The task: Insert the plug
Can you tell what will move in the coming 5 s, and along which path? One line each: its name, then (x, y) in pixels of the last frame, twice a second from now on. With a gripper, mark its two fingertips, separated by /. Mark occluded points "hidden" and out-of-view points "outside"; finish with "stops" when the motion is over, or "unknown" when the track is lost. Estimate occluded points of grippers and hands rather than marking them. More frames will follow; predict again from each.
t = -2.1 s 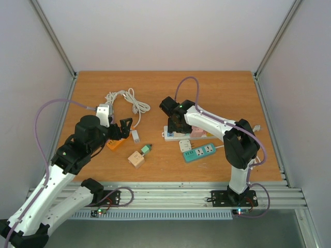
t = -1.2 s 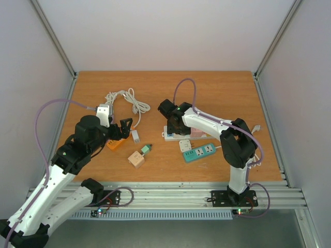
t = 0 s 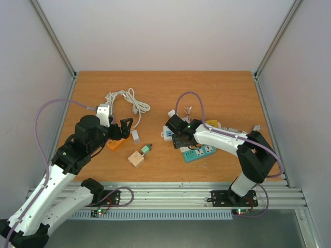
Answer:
flat white plug adapter: (185, 146) (184, 147) (177, 152) (173, 154) (174, 157) (175, 161) (176, 162) (176, 162) (173, 161) (168, 148) (163, 128)
robot's left gripper: (112, 118)/(132, 120) (112, 118)/(132, 120) (112, 118)/(132, 120) (112, 118)/(132, 120) (112, 118)/(132, 120) (112, 118)/(132, 120) (113, 118)/(133, 120) (114, 118)/(133, 120) (114, 118)/(133, 120) (122, 119)/(140, 122) (139, 122)/(153, 126)
robot's right gripper: (177, 144)/(191, 137) (177, 148)/(191, 140) (172, 150)/(184, 144) (164, 151)/(178, 145) (164, 151)/(176, 145) (162, 152)/(174, 146) (167, 156)/(182, 149) (165, 161)/(183, 158) (166, 161)/(180, 159) (162, 152)/(177, 152) (159, 117)/(170, 125)

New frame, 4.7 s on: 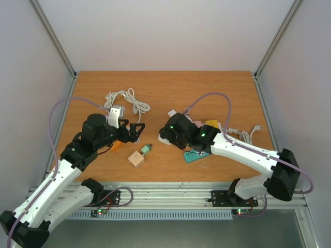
flat white plug adapter: (165, 138) (161, 118) (163, 115) (162, 117) (162, 132) (163, 135) (164, 138) (163, 138) (162, 135) (161, 131) (168, 125)
robot's left gripper: (129, 121)/(145, 125) (150, 118)/(161, 122) (163, 116)/(166, 117) (163, 119)/(165, 121) (162, 135)/(163, 137) (162, 141)/(163, 143) (162, 140)/(163, 143) (163, 137)/(165, 141) (167, 138)/(167, 139) (163, 134)/(165, 136) (174, 126)/(175, 129)
robot's right gripper: (159, 133)/(173, 137) (157, 110)/(166, 121) (159, 108)/(166, 121) (164, 110)/(176, 109) (170, 135)/(174, 120) (165, 135)/(164, 127) (164, 135)/(162, 129) (163, 132)/(162, 128) (162, 130)/(161, 126) (167, 129)/(169, 116) (199, 112)/(213, 112)

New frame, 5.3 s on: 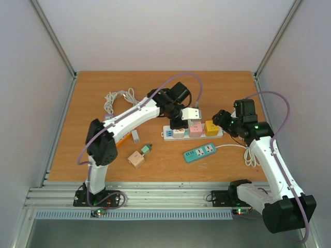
flat white plug adapter: hidden (195, 122) hidden hidden hidden (180, 123) hidden hidden hidden (180, 123) (180, 123)
long white power strip: (192, 132) (192, 132) (189, 131) (183, 131) (178, 131) stops
white cube adapter with picture: (178, 130) (178, 130) (176, 130) (169, 129) (163, 128) stops
pink cube adapter: (196, 129) (196, 129) (193, 129) (186, 129) (180, 129) stops
yellow cube adapter: (212, 128) (211, 127) (209, 127) (202, 128) (197, 129) stops
robot's left gripper: (187, 125)/(187, 128) (194, 124)/(194, 127) (193, 125)/(194, 128) (188, 124)/(188, 127) (181, 127)/(182, 130) (176, 126)/(176, 128) (179, 124)/(178, 127) (178, 124)/(178, 127) (178, 125)/(178, 128) (180, 116)/(181, 130) (162, 94)/(173, 112)
robot's right gripper: (211, 120)/(225, 124) (214, 123)/(229, 129) (208, 122)/(219, 128) (201, 124)/(210, 128) (194, 128)/(202, 130) (194, 128)/(203, 130) (193, 128)/(203, 130) (194, 128)/(203, 130) (194, 128)/(204, 131) (196, 128)/(206, 131) (199, 121)/(212, 123)

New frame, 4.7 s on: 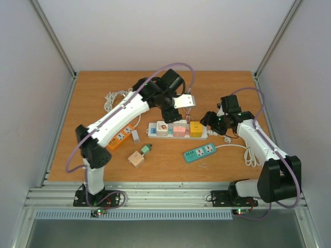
beige cube adapter: (136, 160) (136, 160) (136, 160) (136, 160) (137, 160) (140, 162) (144, 156) (149, 140) (148, 131) (147, 131) (146, 133)
robot's left gripper: (175, 102)/(179, 120) (121, 102)/(143, 109) (109, 133)/(131, 135) (87, 131)/(110, 127) (76, 130)/(100, 126) (78, 131)/(102, 127) (91, 131)/(114, 129) (114, 130)/(132, 134) (133, 133)/(145, 136) (137, 133)/(148, 132) (139, 137)/(147, 134)
robot's right gripper: (199, 124)/(211, 126) (188, 126)/(203, 124) (153, 149)/(168, 142) (131, 152)/(152, 148) (132, 157)/(150, 154) (137, 161)/(150, 159) (138, 150)/(152, 147) (147, 131)/(160, 134) (149, 122)/(160, 130) (147, 122)/(157, 131) (145, 125)/(155, 134)

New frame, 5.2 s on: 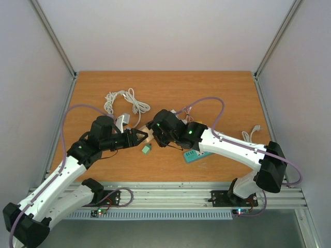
beige cube adapter: (145, 134) (145, 132) (126, 124) (119, 125) (118, 128) (119, 131) (119, 132) stops
robot's left gripper: (139, 137)/(147, 135) (136, 136)/(145, 134) (118, 129)/(129, 125) (113, 130)/(122, 122) (113, 133)/(122, 125) (115, 134)/(124, 126) (115, 136)/(123, 128) stops
robot's right gripper: (145, 126)/(155, 135) (145, 122)/(160, 133) (162, 125)/(181, 133) (184, 134)/(205, 141) (193, 134)/(215, 141) (195, 133)/(216, 141) (198, 133)/(219, 141) (198, 133)/(220, 141) (198, 133)/(220, 142) (197, 134)/(219, 142) (193, 134)/(216, 140)

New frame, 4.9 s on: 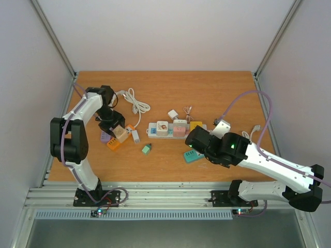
robot's left gripper: (115, 138)/(123, 130) (105, 134)/(120, 121) (110, 135)/(121, 127) (115, 133)/(119, 129) (117, 132)/(121, 129) (115, 138)/(120, 134) (116, 135)/(121, 131) (119, 133)/(121, 132) (119, 134)/(121, 132) (114, 128)/(119, 124) (102, 123)/(111, 117)
robot's right gripper: (193, 134)/(216, 140) (194, 134)/(218, 139) (175, 137)/(197, 133) (164, 142)/(185, 136) (155, 147)/(175, 139) (126, 139)/(137, 133) (124, 133)/(132, 129) (125, 132)/(130, 129) (125, 132)/(131, 129) (126, 134)/(136, 128) (133, 135)/(145, 131)

